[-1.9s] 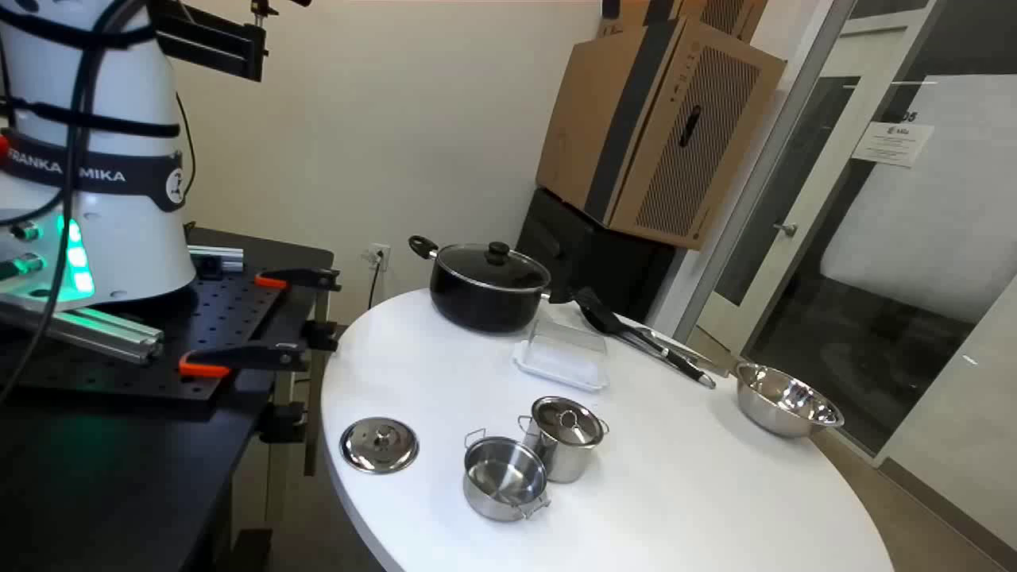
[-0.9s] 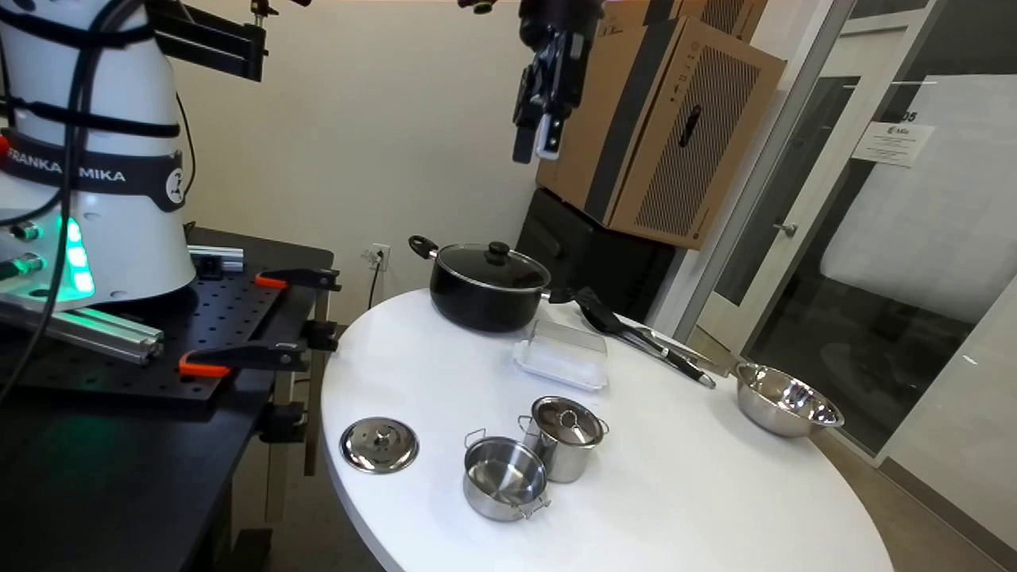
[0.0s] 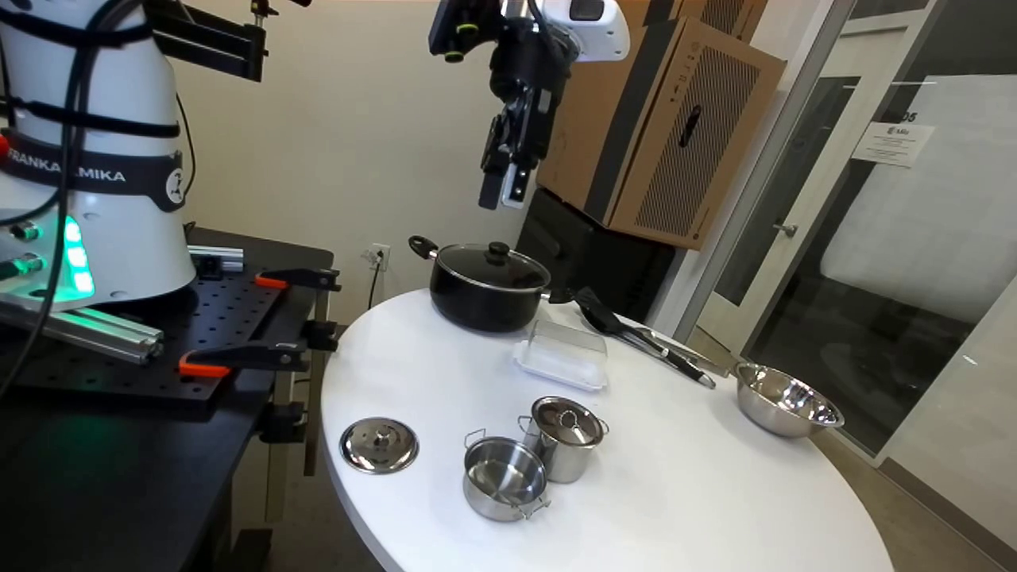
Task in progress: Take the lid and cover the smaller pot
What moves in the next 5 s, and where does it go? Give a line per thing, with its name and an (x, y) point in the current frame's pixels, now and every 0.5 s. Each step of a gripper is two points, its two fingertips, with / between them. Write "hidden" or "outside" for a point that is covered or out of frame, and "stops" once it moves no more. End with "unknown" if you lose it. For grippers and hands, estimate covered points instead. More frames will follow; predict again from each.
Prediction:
gripper: (514, 208)/(490, 210) (479, 287)/(469, 268) (434, 355)/(430, 322) (384, 390)/(383, 353) (355, 411)/(360, 371) (361, 413)/(364, 372) (364, 426)/(366, 384) (370, 441)/(371, 397) (376, 451)/(377, 406) (382, 455)/(383, 418) (386, 450)/(387, 436)

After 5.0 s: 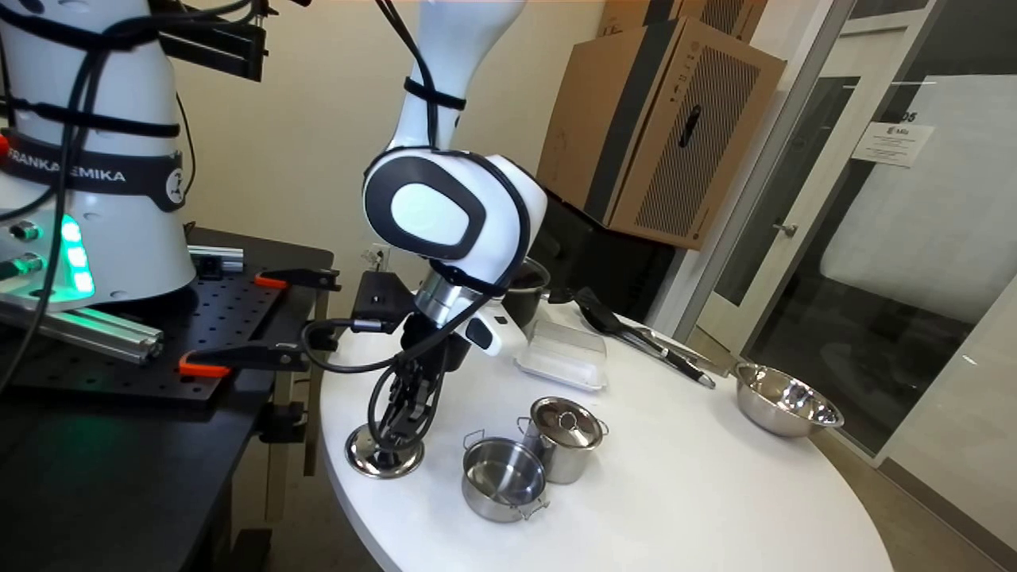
small steel lid: (385, 450) (389, 444) (396, 425) (425, 412) (497, 407) (514, 451) (519, 468) (517, 468) (514, 467) (501, 458) (492, 449)
gripper: (386, 450)/(387, 436) (387, 449)/(387, 437) (390, 431)/(390, 419) (419, 401)/(418, 389) (497, 399)/(498, 387) (517, 444)/(518, 431) (520, 469)/(520, 455) (519, 463)/(519, 451) (517, 465)/(518, 452) (498, 459)/(499, 445) (492, 445)/(493, 432)

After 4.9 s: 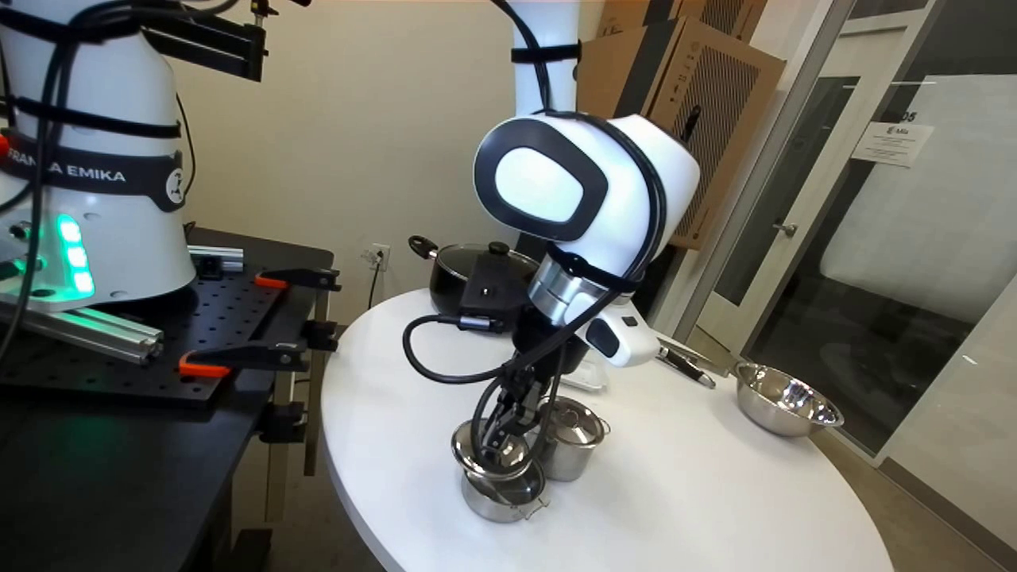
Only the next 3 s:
small steel lid: (491, 450) (494, 448) (500, 451) (502, 459) (505, 467) stops
gripper: (491, 447)/(492, 434) (494, 446)/(495, 432) (499, 447)/(500, 434) (502, 458)/(503, 444) (507, 467)/(508, 453) (509, 481)/(512, 446) (506, 474)/(510, 421)

